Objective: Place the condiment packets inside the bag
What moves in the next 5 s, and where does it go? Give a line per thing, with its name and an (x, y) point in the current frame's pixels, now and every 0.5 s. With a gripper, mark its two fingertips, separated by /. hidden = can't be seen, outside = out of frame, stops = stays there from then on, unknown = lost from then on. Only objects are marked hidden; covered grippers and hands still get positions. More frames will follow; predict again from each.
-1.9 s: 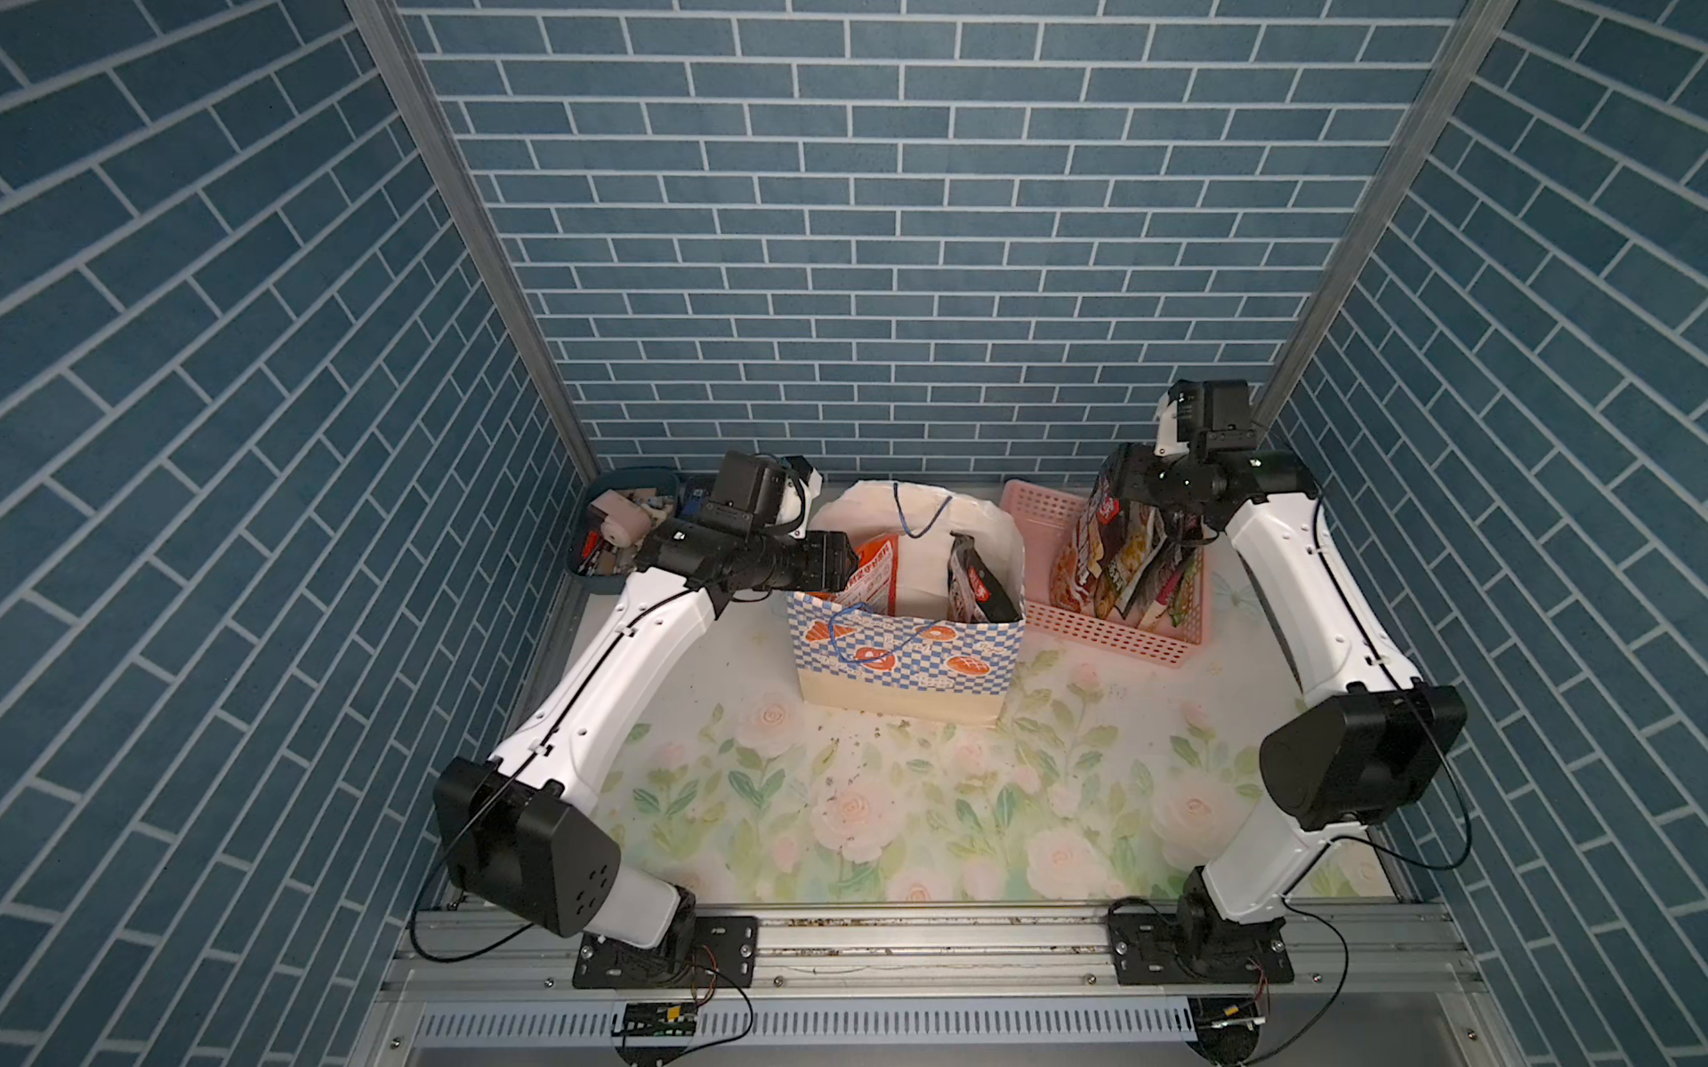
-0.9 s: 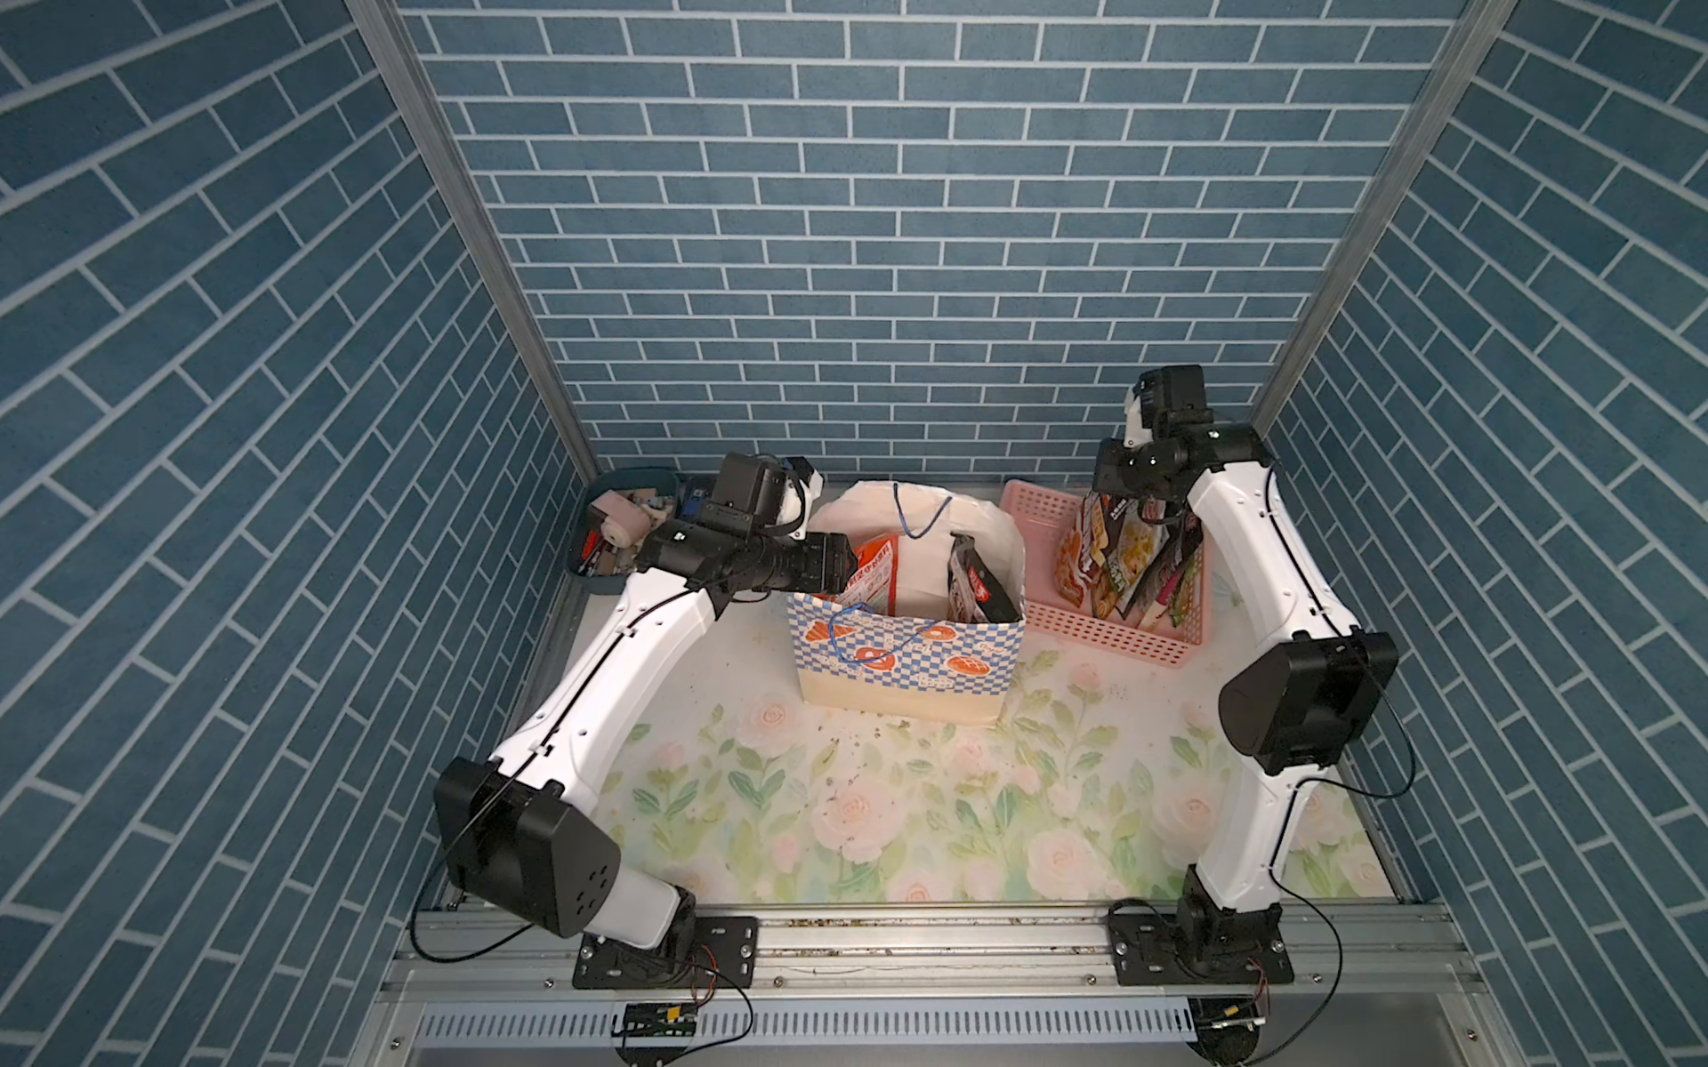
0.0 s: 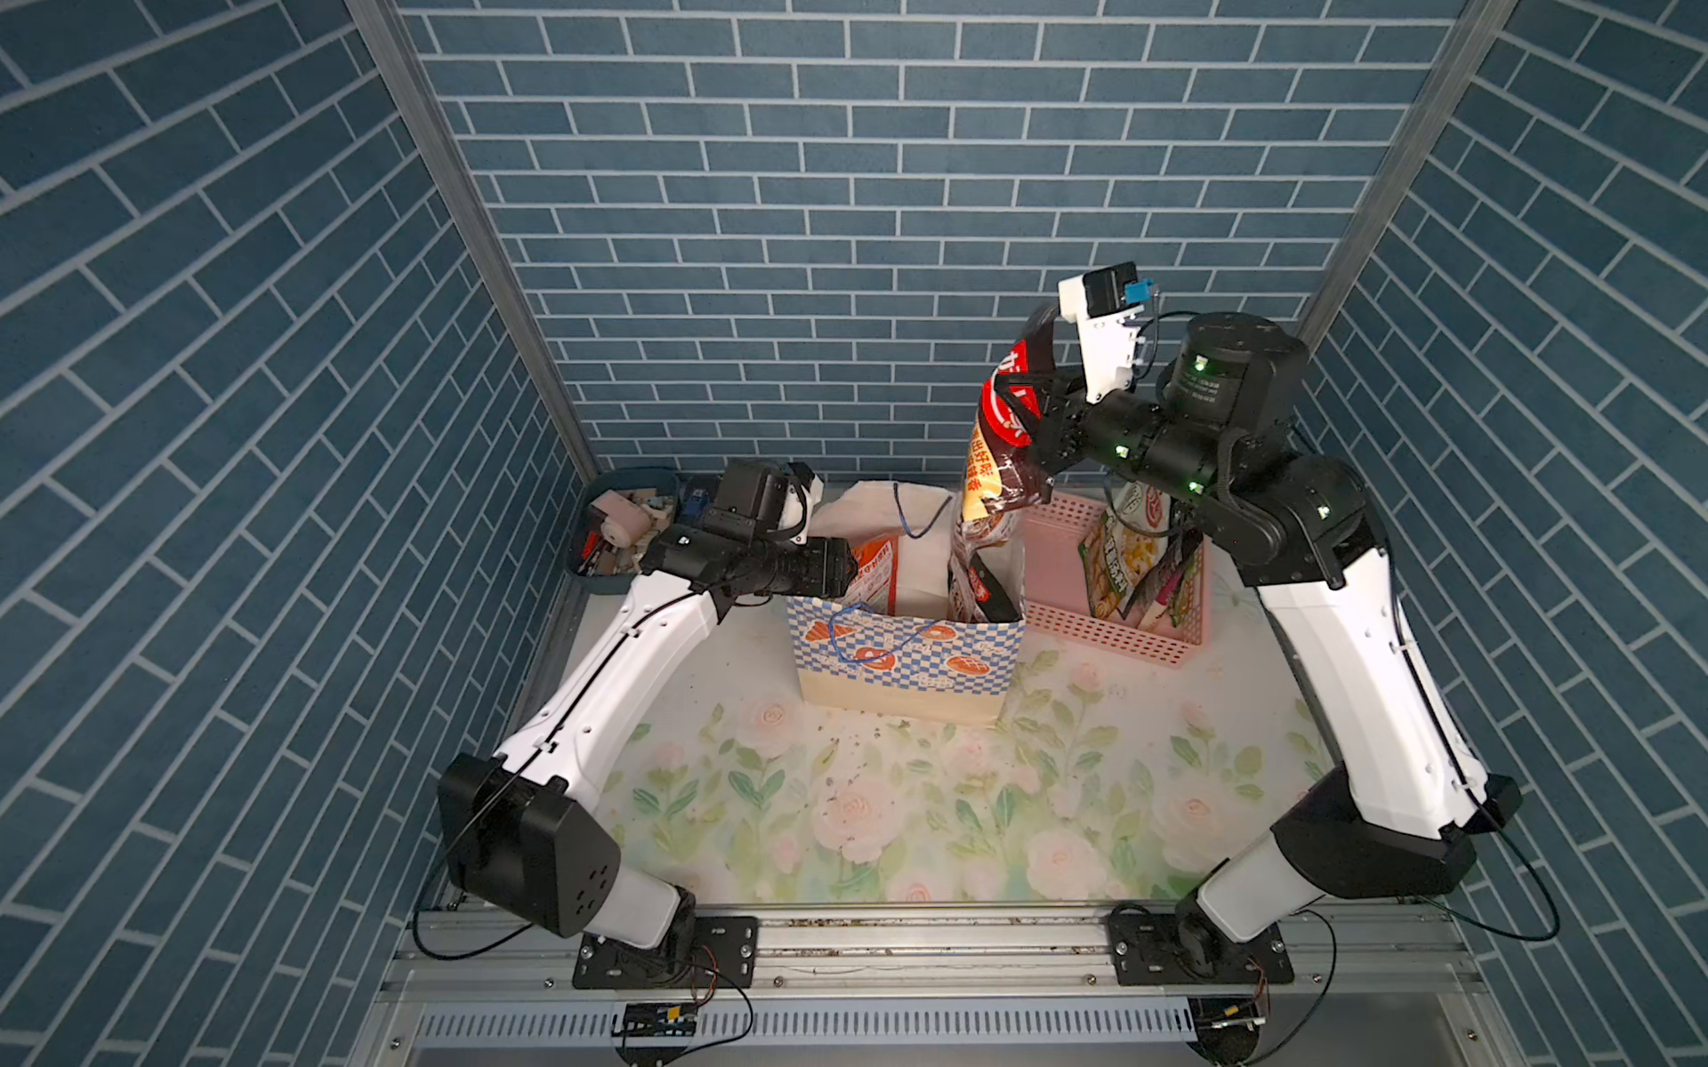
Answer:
dark red and orange packet: (1006, 435) (942, 488) (969, 523) (969, 547) (971, 552) (976, 567) (974, 566) (977, 568) (980, 565) (983, 565) (971, 576)
orange and white packet: (870, 582) (870, 582) (870, 582) (873, 579) (870, 582) (865, 592) (857, 595) (857, 595) (858, 595) (859, 602) (846, 624)
robot's left gripper: (809, 568)/(857, 570) (808, 568)/(857, 570) (807, 567)/(856, 569) (807, 567)/(856, 569) (806, 559)/(854, 561) (801, 549)/(848, 553) (810, 513)/(853, 532) (842, 484)/(866, 511) (870, 501)/(881, 520) (866, 503)/(867, 505) (843, 536)/(845, 537)
robot's right gripper: (998, 380)/(999, 380) (950, 451)/(950, 450) (953, 482)/(954, 481) (967, 514)/(968, 514) (964, 525)/(965, 525) (970, 546)/(971, 546) (965, 538)/(966, 538) (970, 540)/(971, 540) (980, 531)/(981, 531) (986, 527)/(987, 527) (964, 539)/(965, 539)

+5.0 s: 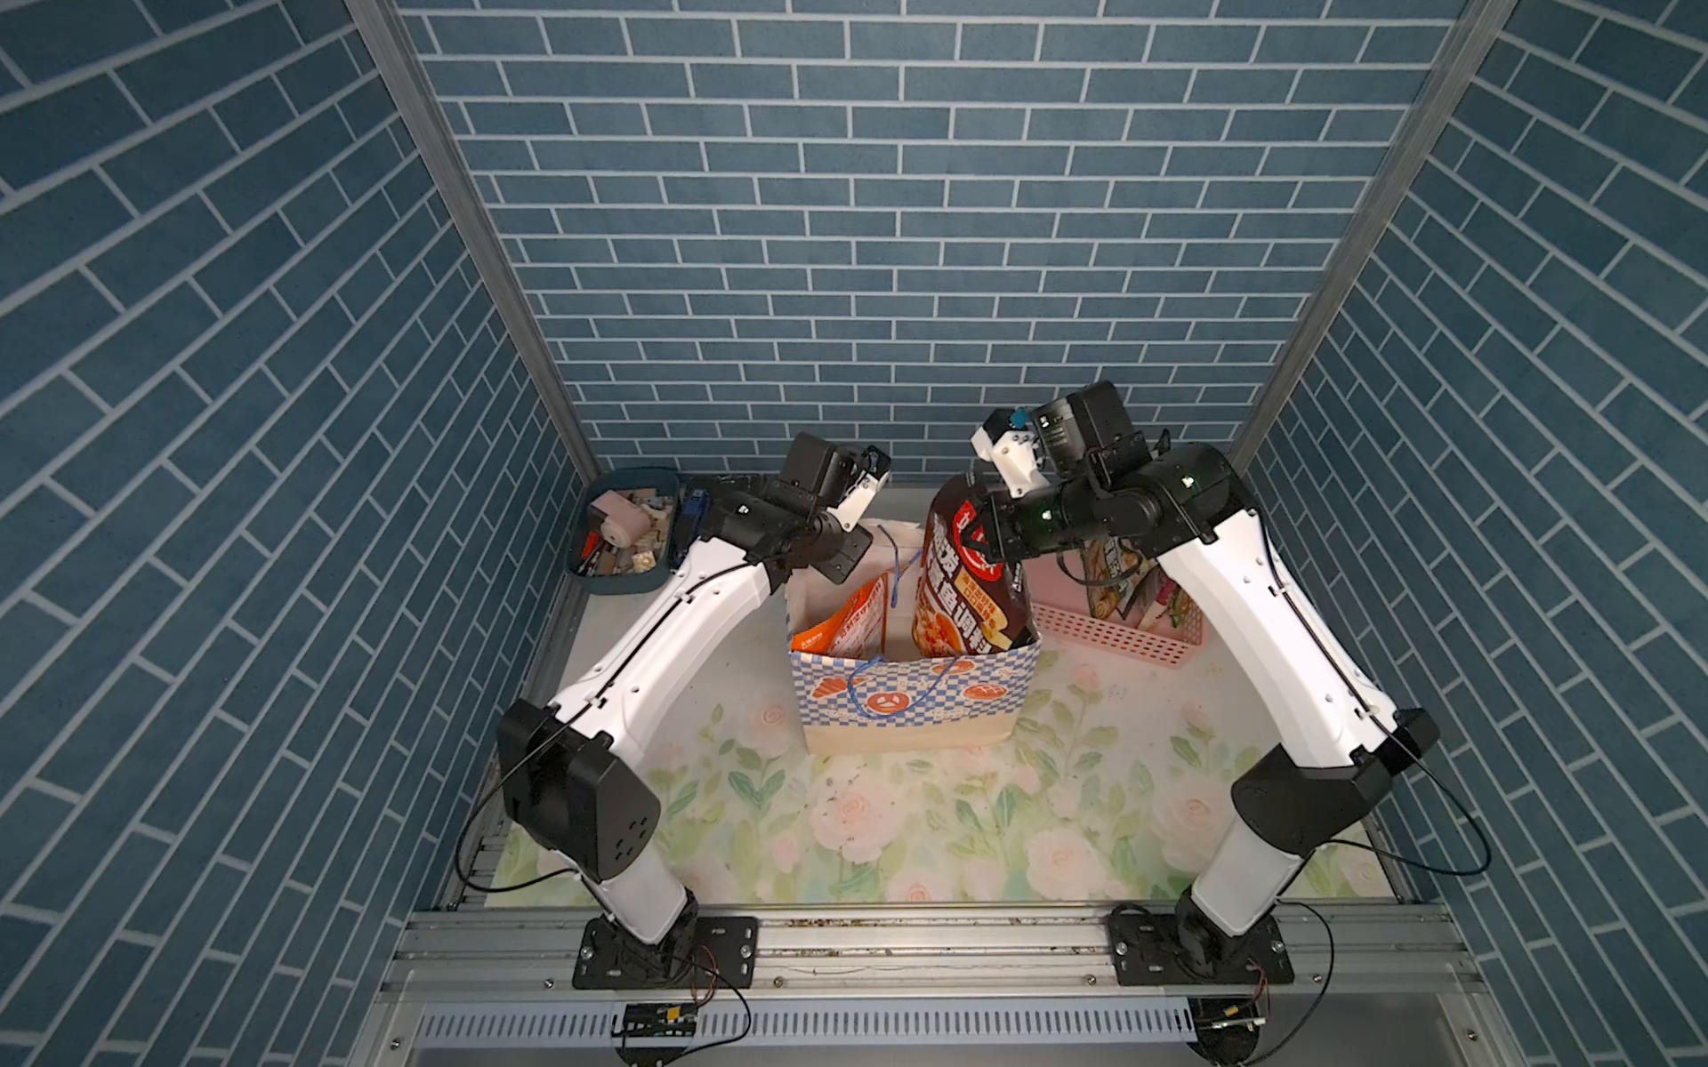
dark red and orange packet: (971, 576) (977, 598) (966, 611) (955, 625) (950, 632) (950, 632) (950, 632) (955, 637) (943, 633) stops
robot's left gripper: (843, 536)/(845, 537) (835, 539)/(848, 547) (806, 510)/(854, 560) (868, 493)/(884, 551) (857, 506)/(865, 564) (889, 516)/(893, 569) (910, 549)/(910, 561) (902, 512)/(903, 514) (870, 471)/(872, 472) (882, 461)/(884, 462) (886, 458)/(888, 459)
robot's right gripper: (964, 539)/(965, 539) (977, 565)/(978, 565) (963, 587)/(965, 586) (971, 570)/(993, 560) (1008, 547)/(1044, 534) (1037, 541)/(1074, 531) (1044, 538)/(1080, 529) (1082, 529)/(1118, 527) (1111, 523)/(1147, 527) (1057, 524)/(1085, 521) (942, 577)/(969, 565)

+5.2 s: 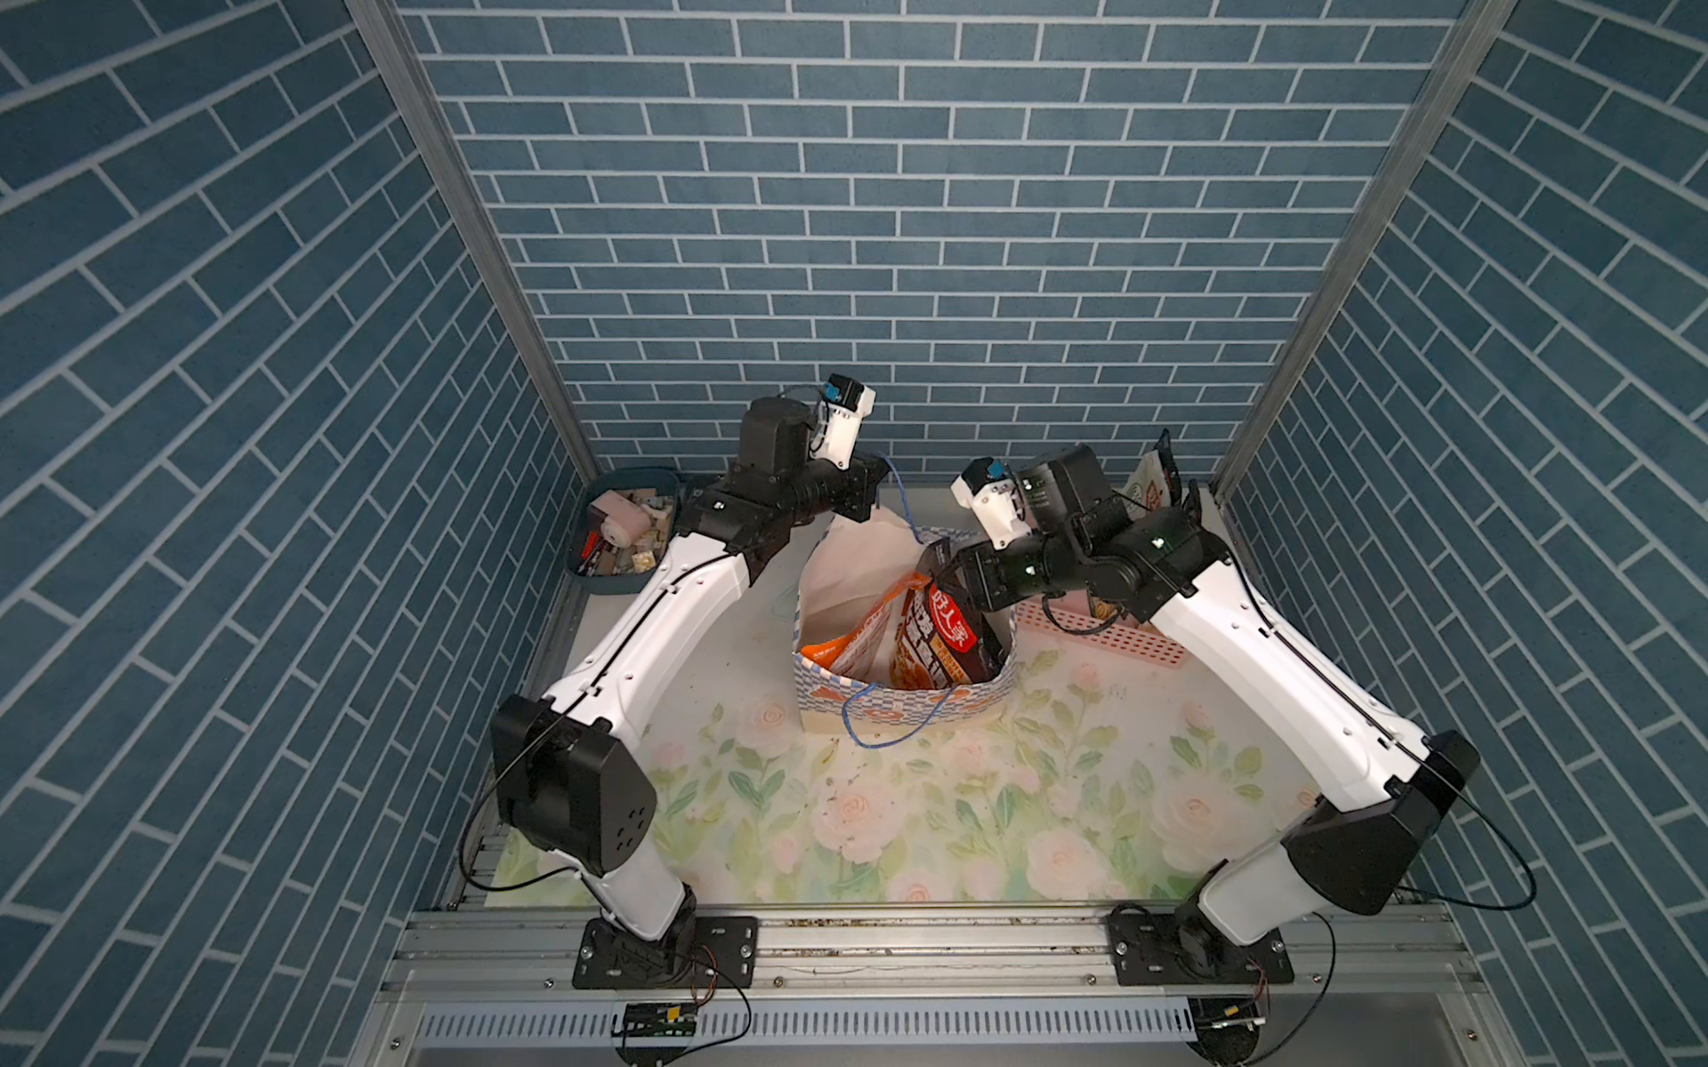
robot's right gripper: (937, 584)/(963, 574) (944, 588)/(950, 586) (958, 589)/(959, 588) (975, 573)/(976, 573) (971, 572)/(982, 569) (1084, 491)/(1126, 491) (1129, 475)/(1169, 479) (1140, 483)/(1179, 487) (1132, 507)/(1172, 511) (1152, 509)/(1200, 513) (1147, 560)/(1166, 564)

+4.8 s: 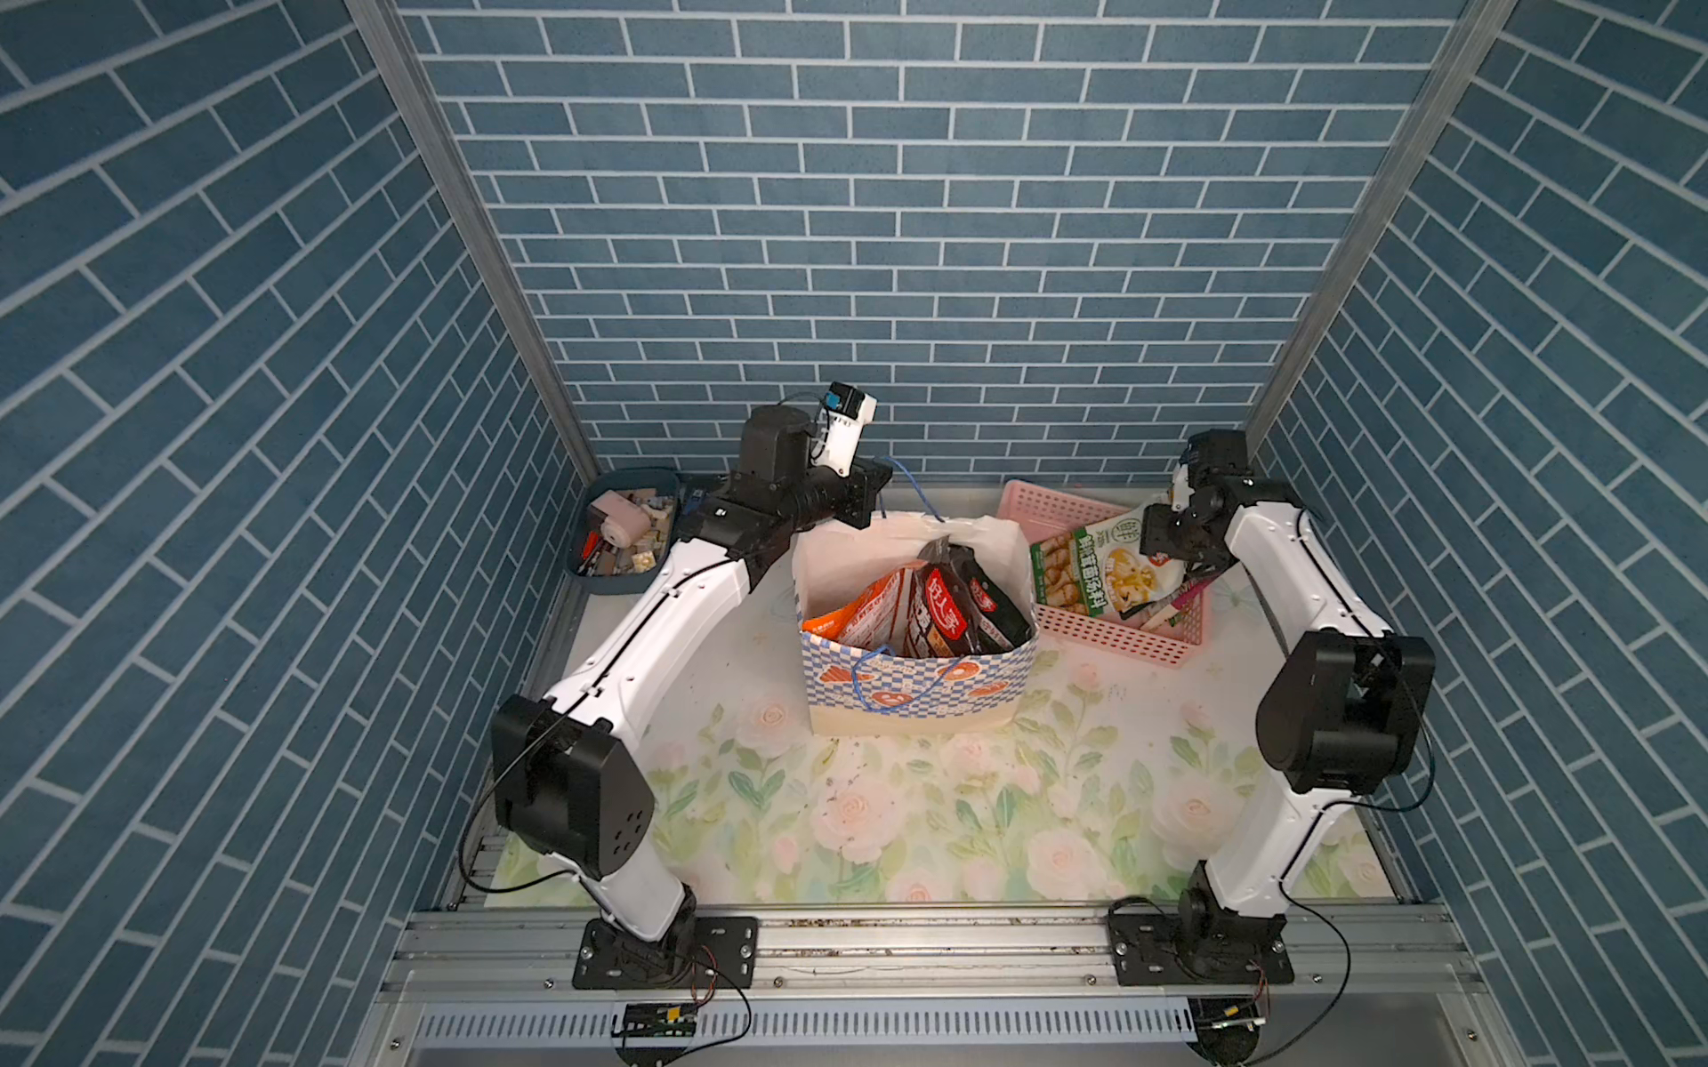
white, yellow and green packet: (1105, 563) (1102, 568) (1101, 574) (1100, 579) (1100, 579) (1107, 566) (1147, 477) (1093, 457) (983, 483) (967, 520) (962, 547)
dark green and white packet: (1174, 558) (1180, 544) (1187, 536) (1193, 528) (1193, 528) (1188, 529) (1150, 537) (1134, 542) stops
robot's right gripper: (1146, 542)/(1187, 548) (1139, 543)/(1160, 549) (1126, 562)/(1148, 569) (1117, 583)/(1143, 590) (1112, 594)/(1140, 602) (1123, 584)/(1124, 584) (1149, 436)/(1150, 436) (1098, 429)/(1099, 429) (974, 458)/(974, 458) (953, 498)/(953, 497) (950, 527)/(950, 527)

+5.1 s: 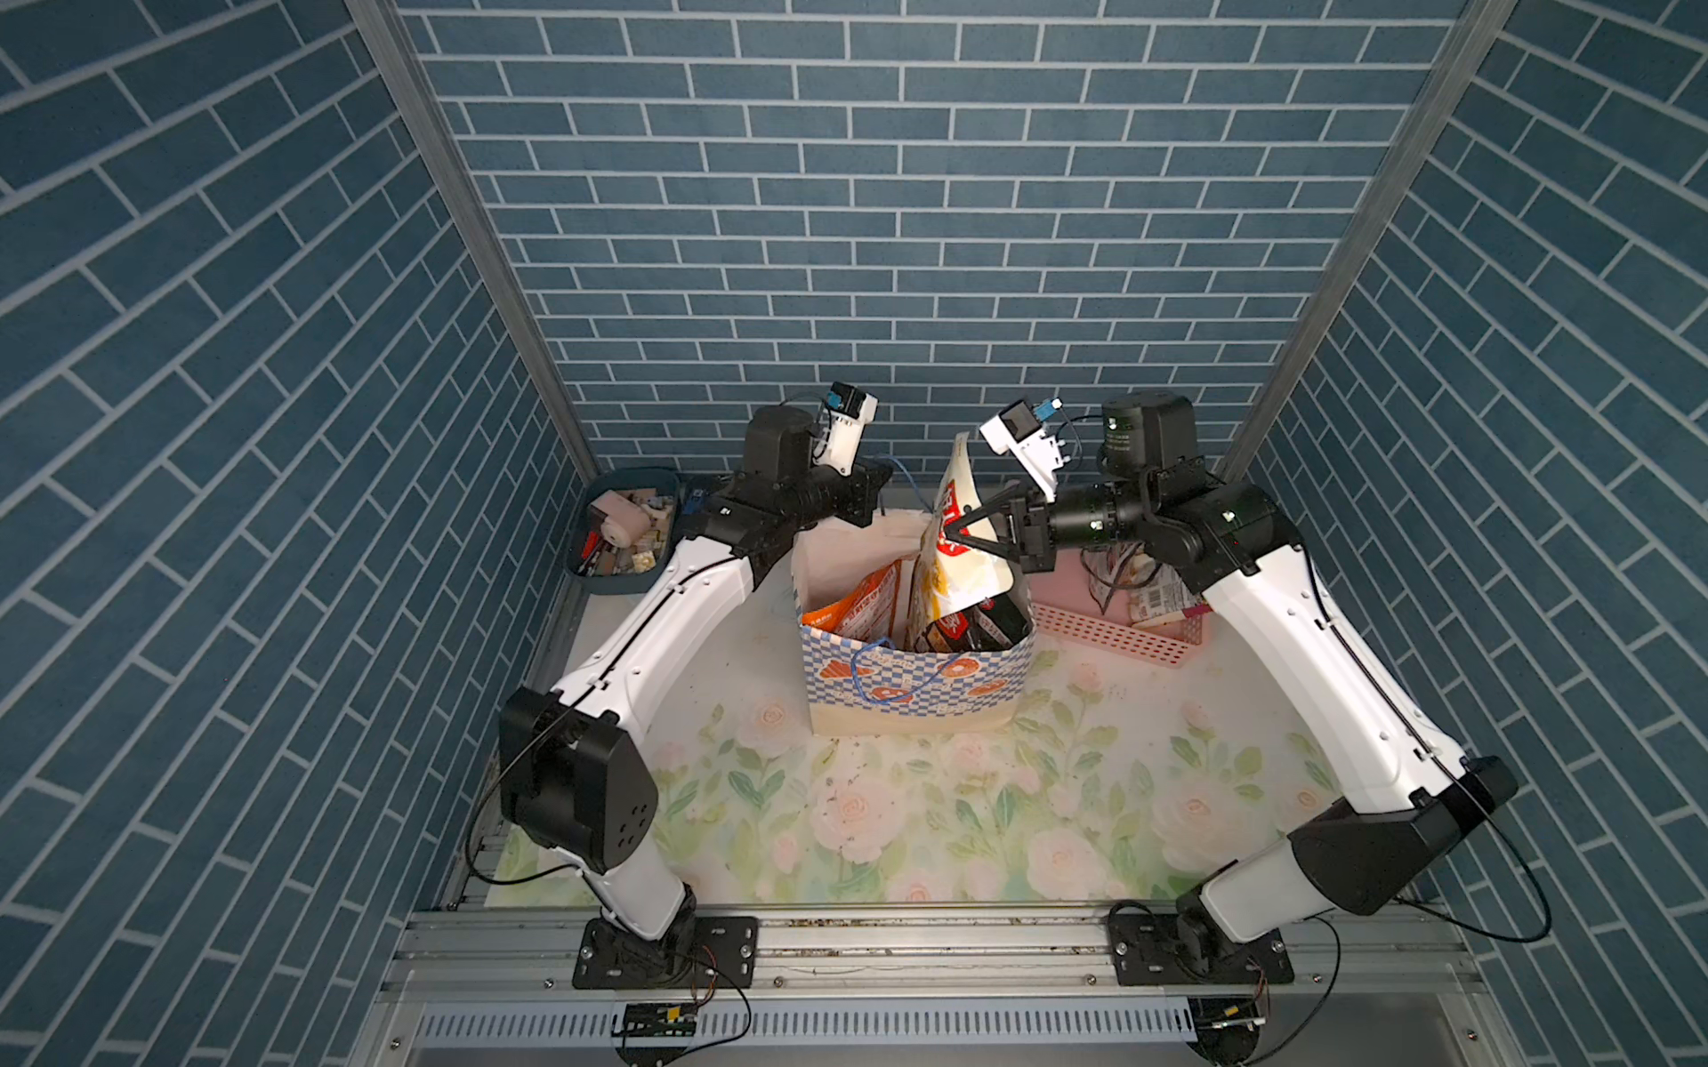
white, yellow and green packet: (961, 552) (936, 582) (909, 610) stops
dark green and white packet: (1134, 542) (1134, 542) (1133, 539) (1132, 537) (1133, 538) (1131, 500) (1114, 409) (1100, 453) (1085, 466) (1003, 478) (949, 494)
robot's left gripper: (888, 469)/(890, 469) (888, 469)/(890, 469) (888, 469)/(890, 470) (888, 470)/(890, 470) (888, 469)/(890, 470) (872, 461)/(899, 470) (810, 444)/(877, 473) (863, 572)/(906, 608) (860, 567)/(885, 587) (837, 575)/(839, 576) (831, 577)/(832, 577)
robot's right gripper: (948, 531)/(949, 531) (947, 556)/(951, 554) (1001, 495)/(1033, 491) (1126, 490)/(1180, 504) (1126, 530)/(1134, 532) (1160, 491)/(1161, 491) (1122, 423)/(1124, 423) (1083, 468)/(1083, 467) (1068, 480)/(1068, 479) (987, 493)/(988, 493) (908, 499)/(909, 499)

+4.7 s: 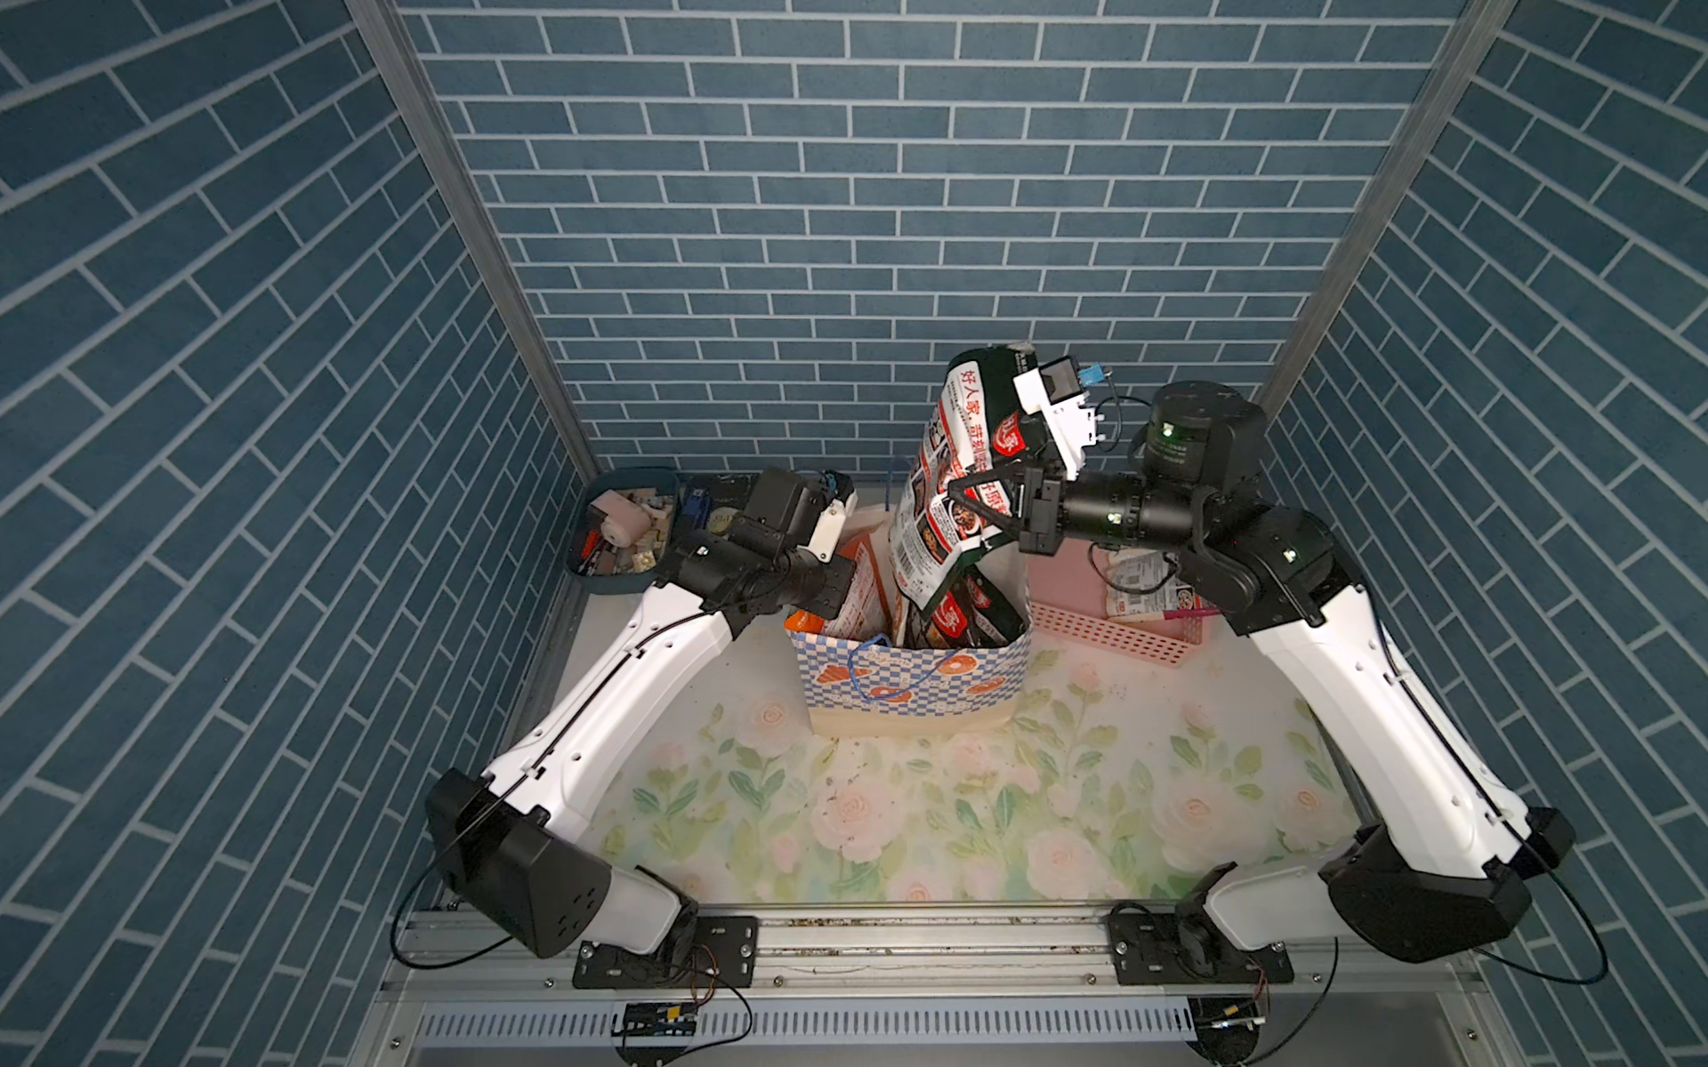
dark green and white packet: (961, 480) (938, 506) (916, 531) (898, 575) (890, 596) stops
magenta and black packet: (1190, 579) (1190, 579) (1190, 579) (1190, 579) (1190, 579) (1189, 579) (1186, 579) (1178, 577) (1169, 567) stops
robot's left gripper: (834, 576)/(836, 576) (830, 577)/(831, 577) (832, 579)/(834, 580) (833, 578)/(834, 578) (835, 578)/(837, 579) (835, 566)/(853, 569) (830, 551)/(851, 555) (824, 556)/(848, 561) (811, 550)/(845, 556) (795, 541)/(836, 548) (788, 534)/(831, 542)
robot's right gripper: (950, 489)/(950, 489) (895, 521)/(896, 521) (893, 546)/(893, 546) (872, 561)/(894, 556) (957, 515)/(995, 514) (1223, 564)/(1269, 587) (1221, 579)/(1250, 601) (1244, 590)/(1270, 614) (1221, 582)/(1231, 594) (1195, 555)/(1196, 555) (1169, 544)/(1170, 544)

